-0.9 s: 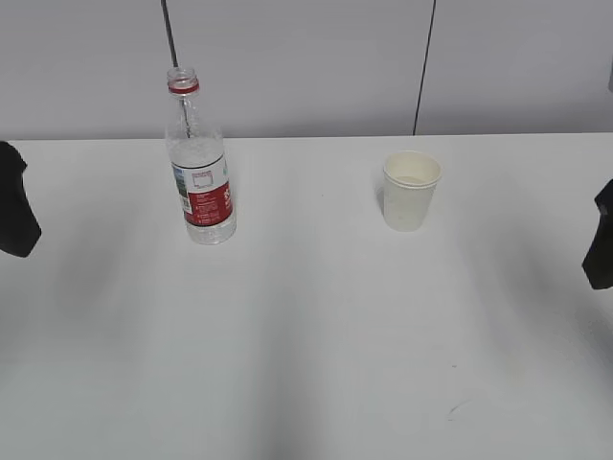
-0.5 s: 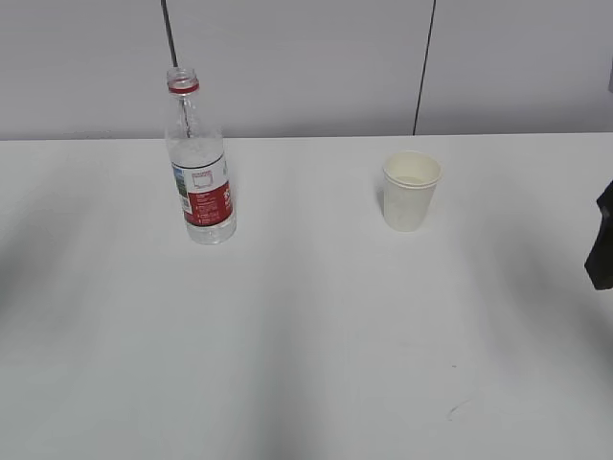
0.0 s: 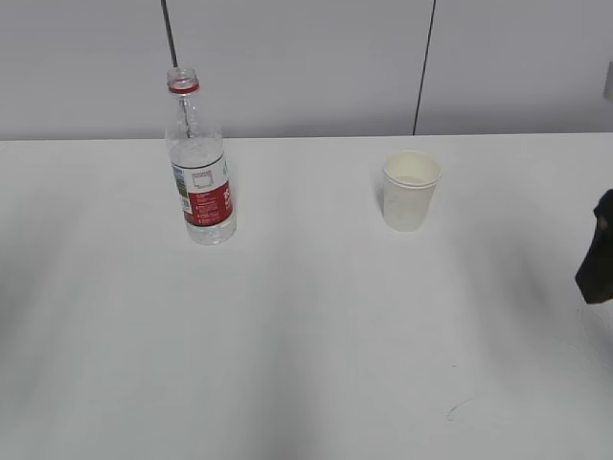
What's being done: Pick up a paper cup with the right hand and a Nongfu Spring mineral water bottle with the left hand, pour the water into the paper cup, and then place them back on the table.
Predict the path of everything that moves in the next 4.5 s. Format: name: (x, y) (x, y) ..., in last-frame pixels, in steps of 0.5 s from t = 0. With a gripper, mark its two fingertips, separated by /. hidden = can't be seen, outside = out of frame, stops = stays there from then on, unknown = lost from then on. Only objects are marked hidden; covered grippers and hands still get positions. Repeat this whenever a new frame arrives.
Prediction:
robot's right gripper: (595, 284)/outside outside outside outside outside outside outside outside outside outside

